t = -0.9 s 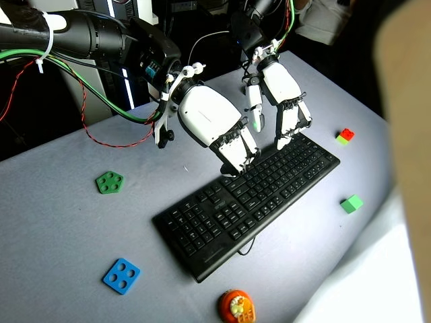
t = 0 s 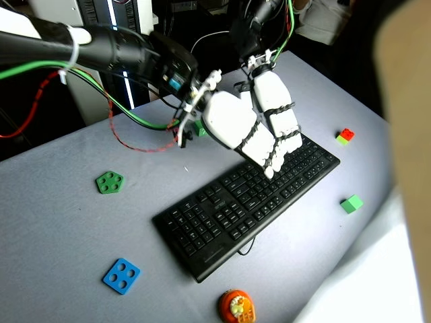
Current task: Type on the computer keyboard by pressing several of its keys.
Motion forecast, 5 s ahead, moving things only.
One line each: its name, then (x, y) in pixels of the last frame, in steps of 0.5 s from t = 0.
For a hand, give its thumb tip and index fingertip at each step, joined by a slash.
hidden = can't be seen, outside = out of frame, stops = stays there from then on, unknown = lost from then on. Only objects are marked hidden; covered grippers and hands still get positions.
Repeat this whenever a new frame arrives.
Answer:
left white robot hand: (248, 140)/(280, 164) (251, 146)/(280, 168) (255, 152)/(279, 173) (257, 156)/(280, 175) (258, 156)/(282, 173) (257, 155)/(281, 173) (251, 152)/(276, 170) (242, 146)/(269, 165) (239, 140)/(267, 159) (242, 136)/(271, 154) (242, 135)/(271, 152)
right white robot hand: (251, 126)/(279, 155) (252, 129)/(280, 157) (254, 132)/(280, 159) (255, 133)/(282, 161) (256, 133)/(283, 162) (259, 133)/(287, 162) (259, 137)/(289, 166) (255, 142)/(287, 173) (253, 146)/(285, 178) (256, 145)/(289, 177) (263, 145)/(301, 171)

